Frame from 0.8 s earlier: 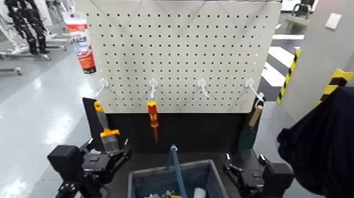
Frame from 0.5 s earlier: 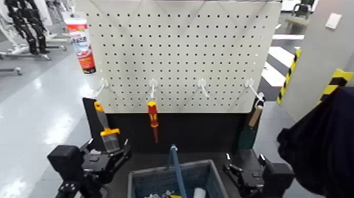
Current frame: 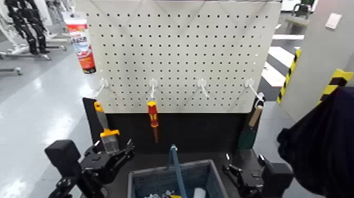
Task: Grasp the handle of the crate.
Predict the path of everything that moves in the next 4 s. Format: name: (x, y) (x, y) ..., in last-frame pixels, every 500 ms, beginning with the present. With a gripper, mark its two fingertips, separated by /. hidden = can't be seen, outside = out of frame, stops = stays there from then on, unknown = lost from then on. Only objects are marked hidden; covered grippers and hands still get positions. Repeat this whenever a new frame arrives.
blue-gray crate with handle: (177, 183) (177, 183) (177, 183) (177, 183) (177, 183) (177, 183) (178, 181) (180, 179) (183, 177)
left gripper: (99, 143)/(131, 142) (118, 153)/(144, 145) (133, 162)/(155, 151) (147, 170)/(166, 156) (158, 176)/(175, 161) (166, 179)/(182, 166) (173, 177)/(186, 166) (179, 171)/(188, 163) (186, 165)/(191, 159)

